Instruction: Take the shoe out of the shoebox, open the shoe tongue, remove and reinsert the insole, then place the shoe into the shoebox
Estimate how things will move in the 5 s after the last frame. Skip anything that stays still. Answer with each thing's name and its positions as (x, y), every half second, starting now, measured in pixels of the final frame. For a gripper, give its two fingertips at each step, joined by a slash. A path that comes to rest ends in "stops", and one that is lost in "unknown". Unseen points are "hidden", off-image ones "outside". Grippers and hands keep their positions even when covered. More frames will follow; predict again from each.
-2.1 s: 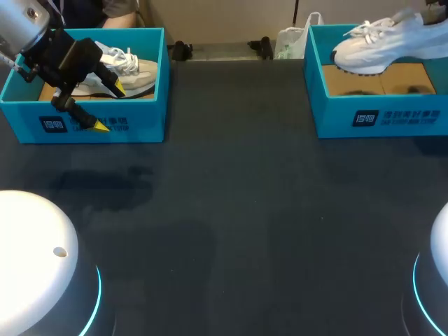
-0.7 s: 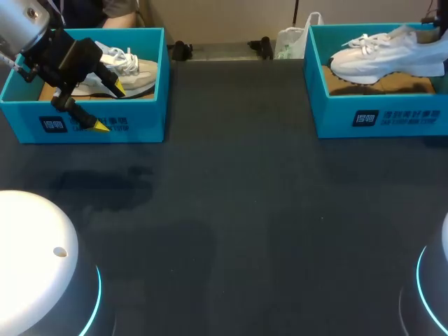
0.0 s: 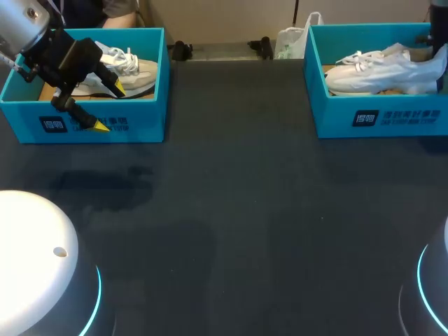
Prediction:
white sneaker: (386, 74) (388, 78) (389, 81) (388, 88) (386, 95) (385, 97) stops
robot's right gripper: (442, 71)/(447, 71) (442, 82)/outside (443, 81)/outside (442, 91)/outside (437, 98)/(443, 98) (435, 102)/(440, 101) (434, 105)/(439, 105) (434, 105)/(439, 105) (422, 98)/outside (423, 85)/outside (422, 80)/outside

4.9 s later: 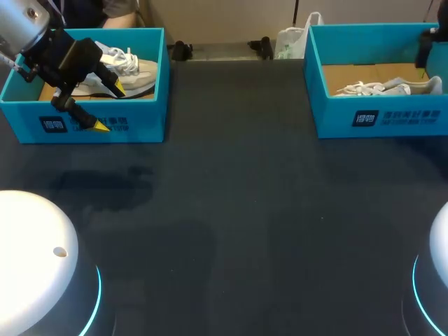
robot's left gripper: (121, 99)/(107, 130) (121, 99)/(107, 130) (97, 66)/(74, 96) (77, 41)/(44, 61) (70, 40)/(34, 46) (60, 32)/(25, 34) (61, 37)/(29, 38) (65, 45)/(35, 45) (69, 56)/(38, 56) (73, 64)/(45, 64) (74, 71)/(47, 72)
robot's right gripper: (422, 79)/outside (414, 95)/outside (416, 98)/outside stops

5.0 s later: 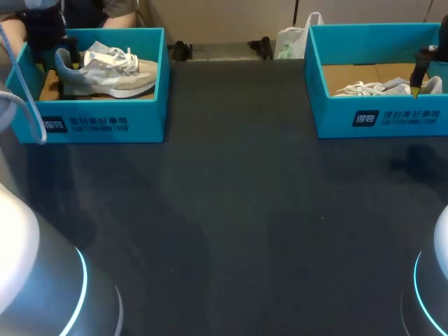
beige and white sneaker: (105, 73) (105, 73) (104, 72) (101, 63) (96, 48) (90, 32) (86, 21) (90, 24) (101, 42) (120, 68) (144, 101)
robot's left gripper: (74, 71)/(47, 72) (74, 75)/(49, 77) (70, 78)/(55, 79) (61, 78)/(56, 78) (58, 65)/(52, 66) (41, 40)/(34, 41) (36, 33)/(29, 34) (33, 33)/(26, 34) (35, 43)/(27, 44) (58, 84)/(49, 84) (74, 102)/(65, 103)

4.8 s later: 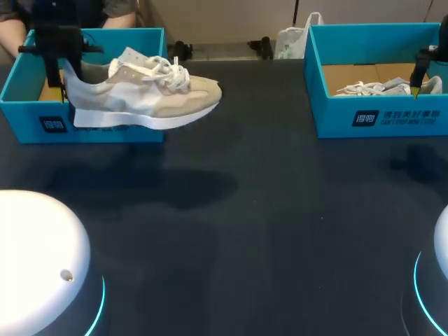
beige and white sneaker: (140, 92) (150, 113) (197, 174) (220, 200) (240, 221) (250, 224) (260, 227) (266, 230) stops
robot's left gripper: (73, 102)/(65, 102) (83, 114)/(75, 114) (128, 159)/(119, 158) (155, 190)/(147, 189) (175, 202)/(168, 201) (193, 210)/(186, 210) (204, 213)/(197, 212) (216, 217)/(194, 214) (217, 202)/(177, 206) (201, 187)/(160, 200) (179, 187)/(143, 211)

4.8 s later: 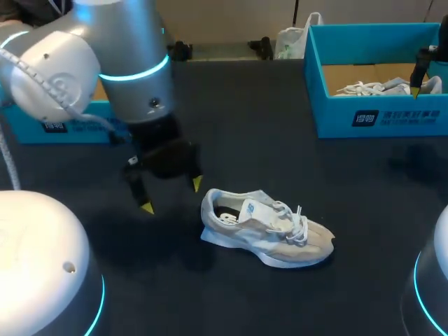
robot's left gripper: (192, 189)/(154, 210) (164, 180)/(133, 208) (158, 182)/(137, 212) (148, 182)/(130, 212) (152, 183)/(143, 211) (156, 192)/(151, 220) (168, 199)/(167, 228) (189, 198)/(187, 227) (205, 195)/(199, 224) (216, 199)/(208, 228) (215, 200)/(207, 229)

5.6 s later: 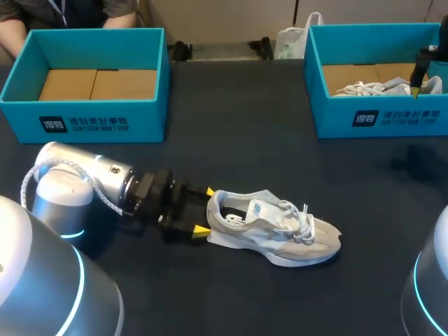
beige and white sneaker: (272, 229) (272, 229) (272, 229) (270, 226) (261, 220) (253, 216) stops
robot's left gripper: (219, 203)/(210, 231) (224, 206)/(215, 234) (232, 208)/(223, 236) (236, 209)/(230, 236) (224, 206)/(221, 233) (214, 205)/(214, 232) stops
robot's right gripper: (416, 98)/outside (416, 98)/outside (416, 98)/outside (416, 98)/outside (416, 98)/outside (416, 98)/outside (416, 98)/outside (404, 95)/(446, 100) (354, 110)/(399, 118) (351, 110)/(395, 118) (297, 145)/(341, 156)

